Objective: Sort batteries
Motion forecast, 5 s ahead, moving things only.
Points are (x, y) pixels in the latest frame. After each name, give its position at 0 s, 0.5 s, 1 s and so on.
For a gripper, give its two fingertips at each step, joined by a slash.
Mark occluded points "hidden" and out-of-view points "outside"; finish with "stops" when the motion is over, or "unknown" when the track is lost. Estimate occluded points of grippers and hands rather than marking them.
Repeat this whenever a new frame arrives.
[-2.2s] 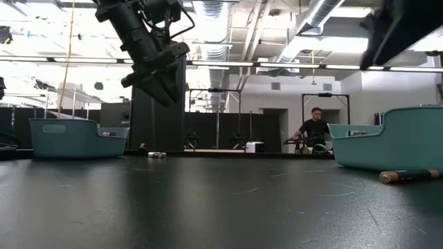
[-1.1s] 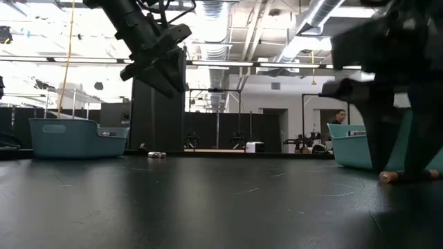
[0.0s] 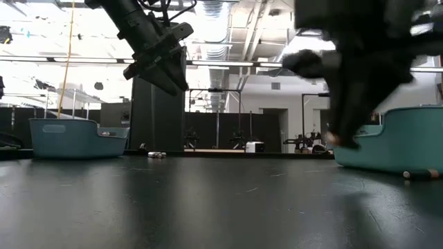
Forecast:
black and copper battery: (343, 141) (309, 35) (375, 73) hidden hidden hidden hidden hidden hidden hidden hidden
left gripper: (175, 95)/(187, 90) (175, 95)/(187, 90) (175, 95)/(187, 90) (176, 95)/(187, 90) (172, 100)/(183, 95) (166, 108)/(177, 104) (159, 116)/(170, 113) (162, 130)/(173, 129) (164, 142)/(176, 142) (162, 148)/(174, 149) (160, 154)/(171, 155)
right gripper: (336, 142)/(346, 146) (298, 33)/(305, 35) (367, 71)/(372, 73) (372, 108)/(378, 109) (357, 103)/(363, 105) (329, 71)/(333, 74) (300, 40)/(304, 42) (291, 31)/(295, 35) stops

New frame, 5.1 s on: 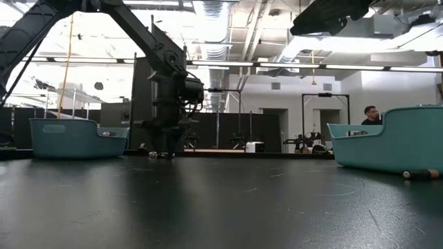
silver battery: (165, 155) (168, 155) (174, 154) (171, 143) (149, 117) (126, 99) (98, 127) hidden hidden hidden hidden
left gripper: (159, 156)/(171, 156) (164, 157)/(171, 158) (171, 156)/(174, 157) (168, 143)/(171, 145) (146, 118)/(149, 120) (123, 100)/(126, 101) (93, 128)/(98, 129) (89, 129)/(100, 131) (116, 134)/(130, 135) (144, 139)/(159, 139) (152, 146)/(163, 142)

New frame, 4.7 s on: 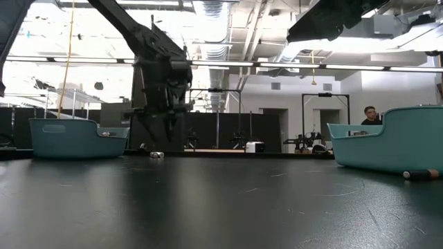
silver battery: (154, 155) (154, 155) (154, 155) (154, 155) (154, 155) (154, 155) (154, 155) (159, 155) (164, 154) (169, 154) hidden
silver battery: (159, 155) (159, 155) (159, 155) (159, 155) (159, 155) (159, 155) (159, 155) (169, 155) (180, 155) (192, 156) (205, 156)
left gripper: (155, 141)/(170, 141) (149, 149)/(159, 143) (149, 151)/(157, 145) (150, 151)/(158, 147) (150, 153)/(158, 150) (149, 154)/(159, 153) (148, 156)/(160, 157) (152, 156)/(162, 157) (156, 155)/(165, 157) (161, 154)/(168, 156) (143, 142)/(152, 144)

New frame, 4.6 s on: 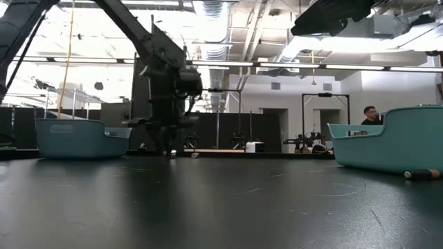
silver battery: (195, 156) (207, 156) (220, 156) (233, 156) (246, 156) (259, 157) (272, 157) (283, 157) (295, 157) (302, 158) (301, 158)
left gripper: (162, 154)/(169, 156) (138, 139)/(147, 141) (115, 123)/(126, 126) (111, 111)/(124, 112) (186, 111)/(199, 106) (200, 77)/(211, 70) (183, 59)/(192, 49) (157, 58)/(162, 44) (141, 47)/(145, 33) (137, 46)/(141, 32) (136, 49)/(141, 35)
right gripper: (290, 30)/(293, 35) (290, 30)/(293, 35) (290, 30)/(293, 35) (290, 31)/(293, 36) (288, 33)/(290, 40) (279, 51)/(285, 58) (275, 81)/(282, 87) (275, 116)/(281, 119) (290, 141)/(298, 141) (299, 156)/(308, 154) (299, 161)/(305, 158)

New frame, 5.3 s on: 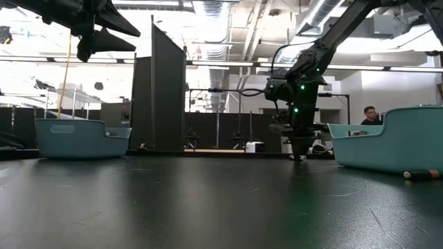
silver battery: (298, 158) (239, 135) (171, 87) (124, 81) (98, 102) hidden hidden hidden hidden hidden hidden
left gripper: (136, 49)/(141, 35) (136, 52)/(140, 38) (138, 39)/(141, 24) (136, 18)/(139, 8) (132, 1)/(135, 0) (132, 2)/(135, 0) (132, 1)/(135, 0) outside outside outside outside
right gripper: (297, 162)/(301, 159) (239, 134)/(245, 137) (168, 84)/(175, 90) (119, 78)/(126, 84) (91, 98)/(101, 104) (87, 86)/(102, 95) (92, 81)/(108, 87) (87, 60)/(101, 68) (78, 33)/(91, 43) outside outside

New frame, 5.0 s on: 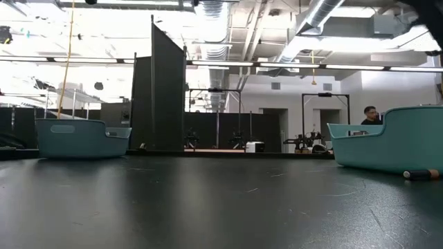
black and copper battery: (422, 175) (422, 175) (422, 175) (422, 175) (422, 175) (422, 175) (426, 176) (430, 180) (434, 184) hidden hidden
left gripper: outside outside (159, 1)/(158, 0) (164, 4)/(162, 0) (169, 7)/(166, 0) (174, 10)/(170, 0) stops
right gripper: outside outside (304, 15)/(327, 24) (331, 66)/(363, 76) (359, 118)/(400, 129) (386, 169)/(437, 181) (410, 178)/(435, 182) (370, 143)/(388, 146) (331, 109)/(342, 111) (379, 111)/(394, 111) outside

